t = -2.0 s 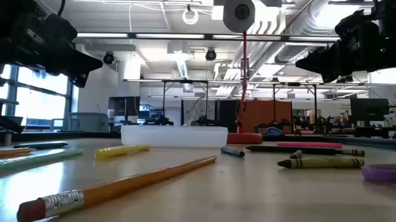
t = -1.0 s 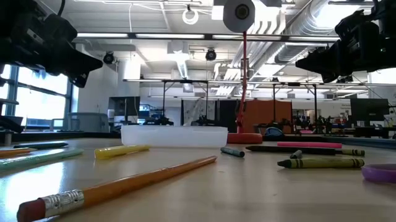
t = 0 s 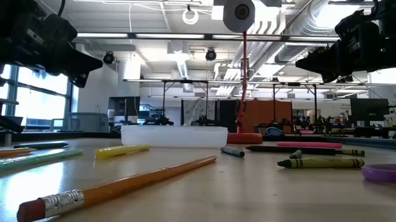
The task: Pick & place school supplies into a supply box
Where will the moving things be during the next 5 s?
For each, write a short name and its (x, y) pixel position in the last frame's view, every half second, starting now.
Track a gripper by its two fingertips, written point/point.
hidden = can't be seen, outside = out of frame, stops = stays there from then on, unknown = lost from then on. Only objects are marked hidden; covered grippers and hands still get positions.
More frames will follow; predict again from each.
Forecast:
pink marker: (309, 145) (309, 145) (309, 145) (309, 145) (309, 145) (309, 145) (309, 145) (309, 145) (309, 145) (296, 142) (230, 125)
robot's left gripper: (101, 64)/(99, 63) (101, 64)/(99, 63) (101, 64)/(99, 63) (111, 45)/(111, 44) (113, 53)/(114, 51) (113, 53)/(113, 52) (109, 58)/(110, 57) stops
robot's right gripper: (295, 65)/(295, 65) (295, 65)/(295, 65) (295, 65)/(295, 65) (295, 65)/(295, 65) (293, 62)/(293, 62) (293, 53)/(293, 53) (291, 95)/(292, 96) (302, 134)/(305, 133) (303, 145)/(305, 144) (305, 154)/(306, 154) (235, 80)/(235, 80)

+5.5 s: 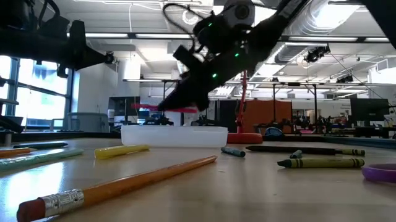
pink marker: (164, 108) (172, 135) (173, 141) stops
olive green crayon: (335, 151) (335, 151) (335, 151) (335, 151) (335, 151) (335, 151) (333, 151) (310, 136) (251, 103) (197, 104) (177, 135)
robot's left gripper: (109, 61)/(110, 59) (109, 69)/(110, 68) (109, 69)/(110, 68) (109, 71)/(110, 70) (109, 72)/(110, 71) (108, 73)/(109, 72) stops
robot's right gripper: (158, 111)/(158, 110) (165, 131)/(166, 130) (164, 114)/(165, 112) (228, 97)/(226, 96) (313, 129)/(310, 128) (315, 139)/(313, 138) (313, 156)/(313, 154) (307, 156)/(307, 155) (225, 85)/(225, 85) (184, 115)/(184, 115) (163, 135)/(163, 135)

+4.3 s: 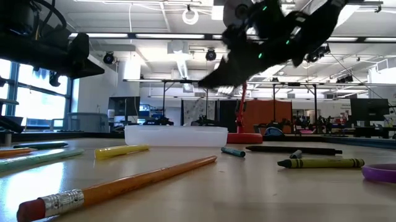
olive green crayon: (209, 84) (178, 133) (176, 138) (174, 144) stops
robot's left gripper: (105, 72)/(106, 71) (105, 73)/(106, 72) (105, 73)/(106, 72) (109, 73)/(110, 72) (113, 49)/(114, 48) (124, 33)/(124, 33) (117, 47)/(118, 45) (62, 99)/(67, 95) (40, 137)/(46, 135) (44, 143)/(50, 143) (46, 149)/(47, 149)
robot's right gripper: (196, 88)/(196, 88) (165, 131)/(165, 130) (164, 133)/(165, 132) (163, 97)/(165, 96) (170, 68)/(171, 68) (173, 72)/(174, 72) (174, 74)/(174, 74) (174, 75)/(175, 75) (176, 78)/(176, 77) stops

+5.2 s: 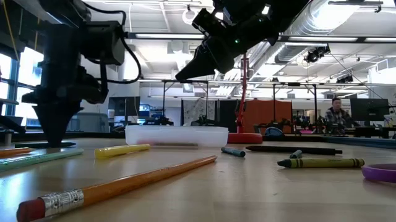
dark green pen: (45, 146) (105, 133) (165, 121) hidden hidden hidden hidden hidden hidden hidden hidden
black pen: (294, 150) (294, 150) (294, 150) (294, 150) (294, 150) (293, 150) (278, 145) (241, 132) (204, 119) (181, 111) hidden
robot's left gripper: (58, 145)/(60, 145) (129, 109)/(130, 109) (169, 123)/(170, 122) (168, 129)/(169, 129) (192, 99)/(194, 97) (199, 73)/(201, 71) (164, 72)/(167, 71) (135, 36)/(139, 35) (119, 15)/(123, 14) (85, 49)/(90, 48) (18, 80)/(25, 73)
robot's right gripper: (176, 78)/(176, 77) (177, 80)/(177, 79) (213, 107)/(212, 104) (250, 95)/(250, 93) (271, 125)/(271, 125) (278, 143)/(277, 142) (271, 156)/(271, 155) (247, 127)/(247, 127) (181, 72)/(181, 72) (164, 116)/(165, 115) (169, 120)/(170, 119)

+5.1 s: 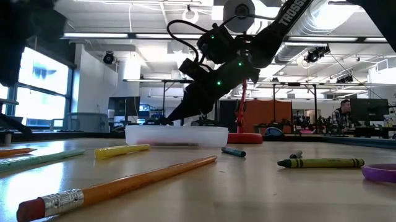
pale grey-green pen: hidden hidden hidden hidden hidden (29, 145) (34, 145) (38, 145) (40, 145) (41, 143) (67, 138)
robot's left gripper: outside/(6, 77) outside outside outside outside (53, 148)/(53, 148) (73, 147)/(85, 148) (72, 151)/(83, 151) (70, 154)/(80, 153) (73, 145)/(75, 145) (139, 101)/(139, 101)
robot's right gripper: (168, 120)/(170, 119) (168, 120)/(170, 119) (161, 112)/(163, 112) (155, 102)/(156, 103) (151, 95)/(151, 97) (149, 92)/(149, 94) (150, 93)/(150, 95) (153, 97)/(152, 98) (153, 97)/(152, 98) (178, 65)/(174, 70) (248, 30)/(241, 39)

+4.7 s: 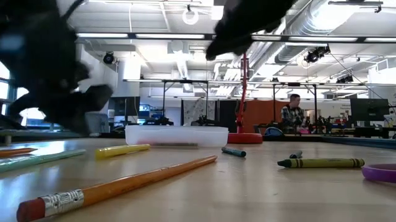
pale grey-green pen: (47, 134) (80, 141) stops
robot's left gripper: (89, 132)/(89, 132) (174, 94)/(174, 94) (153, 90)/(154, 90) (102, 81)/(103, 80) (93, 99)/(94, 99) (95, 96)/(96, 96) (96, 95)/(97, 95) (99, 90)/(100, 90) (106, 82)/(107, 82) (105, 83)/(107, 83) (105, 85)/(106, 85)
robot's right gripper: (215, 44)/(209, 52) (257, 21)/(248, 30) (284, 49)/(274, 55) (354, 125)/(345, 128) outside outside outside (343, 111)/(342, 111) (222, 112)/(222, 111) (203, 138)/(203, 138) (204, 129)/(202, 126)

